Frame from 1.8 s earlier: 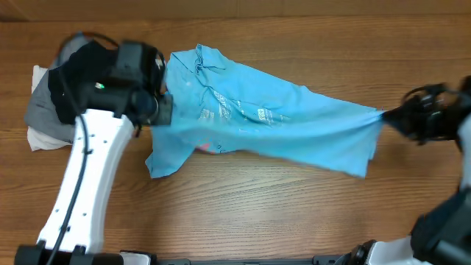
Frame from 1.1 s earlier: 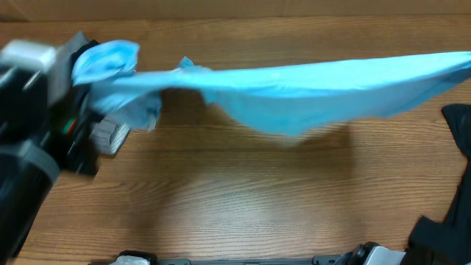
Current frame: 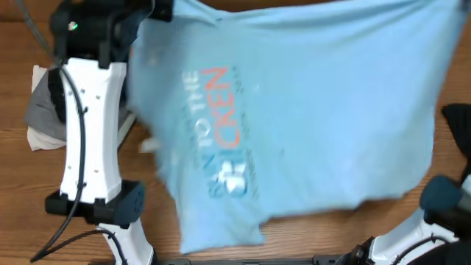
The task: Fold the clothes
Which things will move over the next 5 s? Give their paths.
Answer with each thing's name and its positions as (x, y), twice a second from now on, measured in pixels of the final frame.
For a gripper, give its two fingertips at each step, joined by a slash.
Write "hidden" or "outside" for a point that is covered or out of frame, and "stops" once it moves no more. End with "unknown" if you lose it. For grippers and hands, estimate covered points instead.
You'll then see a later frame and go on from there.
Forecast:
light blue t-shirt: (287, 110) (274, 60) (286, 67) (280, 82) (279, 83) (277, 87) (274, 93) (268, 100) (268, 102) (273, 109) (276, 113)
robot's left gripper: outside outside (167, 72)/(172, 74) (201, 107)/(212, 110) (223, 141)/(246, 145) (226, 150)/(226, 150) (170, 160)/(170, 160) (152, 178)/(153, 178) (149, 182)/(149, 182) (154, 184)/(155, 184) (144, 160)/(168, 157)
robot's right gripper: outside outside (428, 65)/(428, 65) (395, 109)/(410, 124) (393, 109)/(410, 127) (393, 109)/(410, 127) (392, 108)/(411, 128) (379, 127)/(399, 148) (374, 163)/(374, 164) (408, 168)/(409, 168) (404, 154)/(412, 169)

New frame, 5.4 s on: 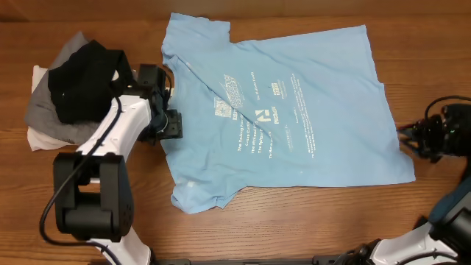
light blue t-shirt: (276, 113) (264, 118) (256, 121) (253, 122) (253, 122) (265, 123) (271, 124) stops
robot's left gripper: (155, 136)/(176, 134) (162, 153)/(162, 153) (131, 167)/(134, 167) (140, 142)/(155, 137) (141, 116)/(161, 111) (141, 121)/(162, 115) (138, 134)/(168, 126) (133, 186)/(169, 170) (162, 245)/(183, 224) (167, 226)/(174, 217) (177, 187)/(177, 187)
robot's right gripper: (397, 128)/(400, 137) (386, 106)/(387, 108) (365, 105)/(373, 113) (373, 97)/(381, 103) (355, 115)/(355, 115) (378, 116)/(380, 117) (386, 96)/(395, 106) (383, 108)/(398, 126) (381, 112)/(396, 130) (385, 112)/(400, 130) (392, 136)/(405, 158)

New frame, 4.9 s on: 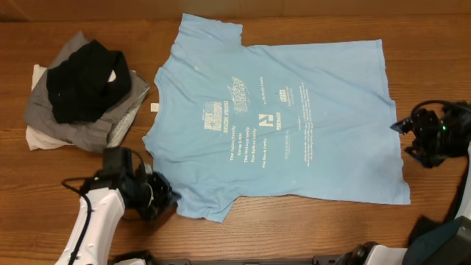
robot's left gripper: (177, 197)/(178, 197) (177, 181)/(178, 181) (178, 183)/(178, 183) (177, 183)/(178, 182) (165, 172)/(166, 171) stops
robot's right gripper: (390, 128)/(404, 149) (401, 183)/(408, 204) (397, 195)/(400, 209) (389, 204)/(389, 204) (412, 185)/(412, 186) (402, 184)/(408, 205) (394, 207)/(394, 208) (406, 194)/(406, 194) (408, 184)/(411, 196) (390, 195)/(395, 213) (391, 205)/(391, 206)

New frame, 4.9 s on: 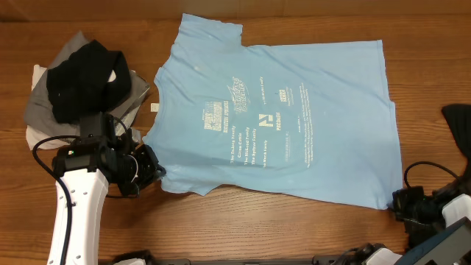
light blue t-shirt: (272, 119) (271, 117) (270, 107) (269, 99) (269, 96) stops
robot's left gripper: (163, 172)/(164, 172) (162, 174)/(163, 174) (159, 156)/(159, 155) (156, 127)/(157, 127) (152, 111)/(155, 109) (156, 121)/(160, 119) (161, 129)/(177, 120) (170, 134)/(194, 129) (178, 134)/(186, 132) (177, 94)/(178, 94) (152, 90)/(169, 85)
robot's right gripper: (389, 207)/(389, 207) (416, 183)/(416, 184) (409, 150)/(409, 150) (407, 138)/(407, 138) (414, 129)/(414, 129) (404, 113)/(407, 129) (402, 124)/(410, 157) (378, 129)/(386, 153) stops

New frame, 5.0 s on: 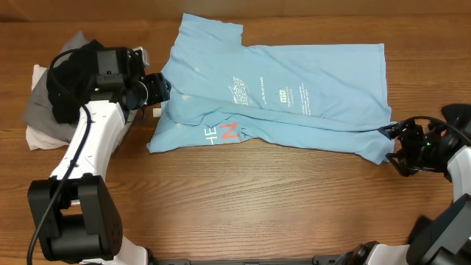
light blue t-shirt: (268, 94) (268, 94) (268, 94) (269, 95) (271, 95) (274, 96) (270, 100) (265, 107) stops
robot's left gripper: (152, 91)/(169, 86) (150, 136)/(172, 128) (145, 153)/(168, 145) (153, 145)/(153, 145) (143, 152)/(153, 148) (153, 150)/(172, 143) (153, 155)/(154, 155) (141, 162)/(142, 162) (129, 170)/(147, 162) (149, 125)/(167, 115) (172, 58)/(194, 50)
robot's right gripper: (378, 130)/(387, 154) (388, 145)/(401, 175) (380, 152)/(386, 167) (396, 151)/(397, 151) (410, 162)/(410, 162) (407, 159)/(407, 159) (406, 159)/(406, 159) (408, 161)/(408, 161) (402, 147)/(410, 163) (398, 94)/(409, 109) (376, 63)/(391, 78)

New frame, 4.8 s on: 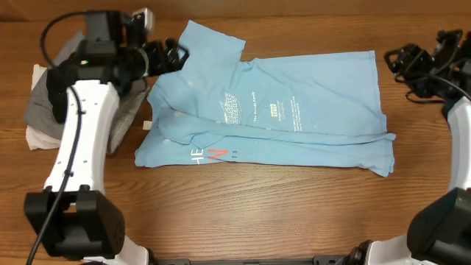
light blue t-shirt: (263, 108) (263, 108) (263, 108) (263, 108) (263, 108) (257, 118) (257, 125) (257, 127) (264, 134) (274, 141) (274, 141)
robot's left gripper: (163, 57)/(189, 50) (183, 93)/(201, 84) (156, 139)/(183, 127) (146, 157)/(175, 142) (157, 151)/(157, 151) (156, 174)/(156, 174) (151, 179)/(154, 178) (151, 179)/(153, 178) (150, 182)/(154, 180) (144, 193)/(158, 187) (143, 118)/(174, 105)
robot's right gripper: (382, 57)/(399, 72) (376, 106)/(391, 123) (370, 142)/(382, 159) (366, 154)/(367, 156) (369, 158)/(369, 159) (377, 167)/(377, 167) (389, 167)/(389, 167) (367, 168)/(367, 169) (385, 182)/(385, 182) (395, 185)/(395, 187) (410, 127)/(415, 140)

